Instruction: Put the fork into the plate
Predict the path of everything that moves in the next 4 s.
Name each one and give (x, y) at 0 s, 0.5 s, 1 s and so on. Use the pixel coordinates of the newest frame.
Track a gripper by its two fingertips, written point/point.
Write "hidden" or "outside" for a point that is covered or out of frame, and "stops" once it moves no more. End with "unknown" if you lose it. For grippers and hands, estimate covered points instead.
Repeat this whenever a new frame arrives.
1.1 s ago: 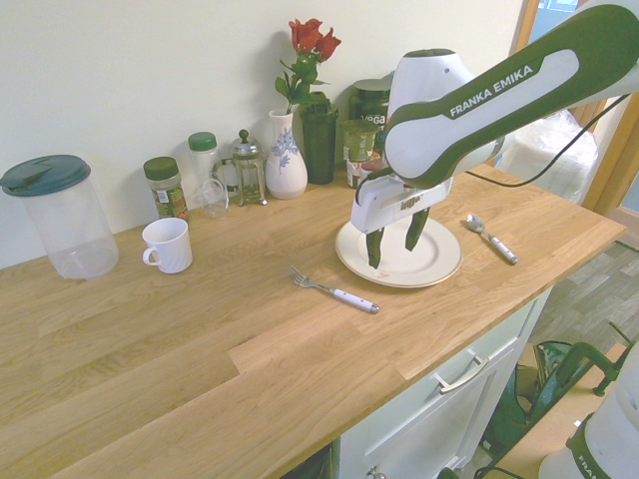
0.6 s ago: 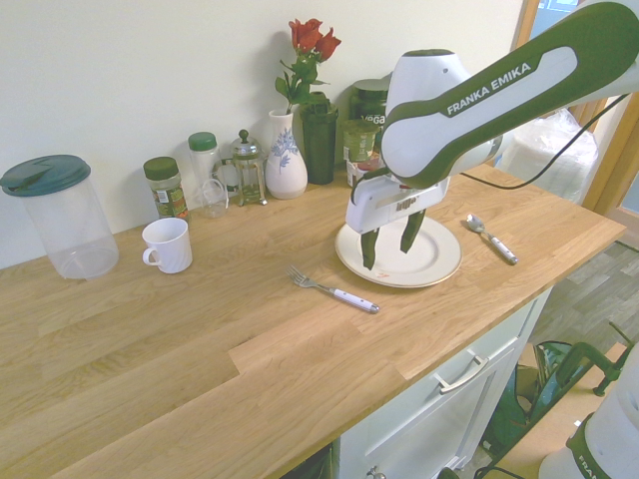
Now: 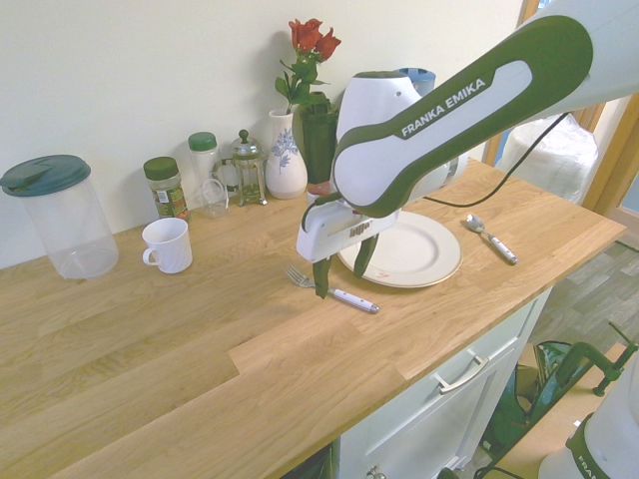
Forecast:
fork with white handle: (334, 290) (334, 290) (334, 290) (335, 290) (333, 285) (316, 255) (351, 219) (383, 238) (402, 250)
robot gripper: (323, 297)/(357, 277) (325, 303)/(355, 280) (341, 304)/(361, 288) (357, 310)/(366, 302) (355, 306)/(362, 300) (338, 277)/(346, 271) (372, 239)/(380, 235) (405, 259)/(413, 253) (424, 270)/(432, 264)

